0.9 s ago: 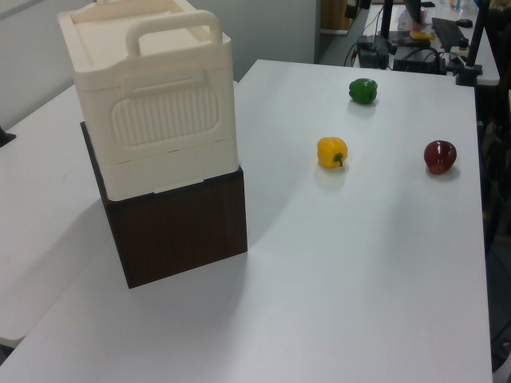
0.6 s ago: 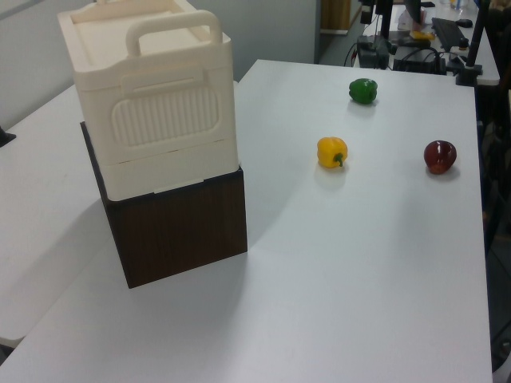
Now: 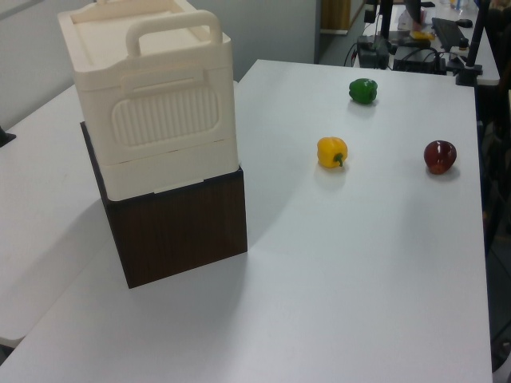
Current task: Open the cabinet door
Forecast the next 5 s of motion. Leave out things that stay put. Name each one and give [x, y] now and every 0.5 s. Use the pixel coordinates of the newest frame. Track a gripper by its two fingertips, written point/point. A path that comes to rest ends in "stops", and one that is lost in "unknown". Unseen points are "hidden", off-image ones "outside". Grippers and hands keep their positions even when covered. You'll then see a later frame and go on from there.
gripper: [384, 16]/[370, 24] [388, 13]/[374, 20] [388, 12]/[376, 19] [388, 13]/[376, 19] [385, 14]/[373, 20] [364, 22]/[349, 23] [348, 35]/[338, 38] [305, 26]/[303, 34] [280, 42]/[285, 56] [255, 69]/[266, 87] [237, 91]/[244, 104]

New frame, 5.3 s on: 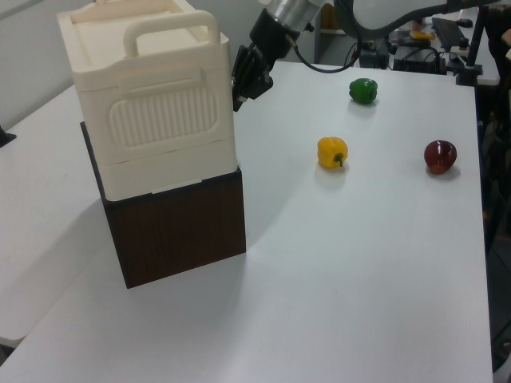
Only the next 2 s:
cream cabinet door: hidden hidden hidden [247, 72] [255, 64]
gripper: [229, 104]/[232, 110] [227, 106]/[229, 110] [240, 103]/[242, 106] [296, 73]/[300, 81] [346, 38]/[346, 50]

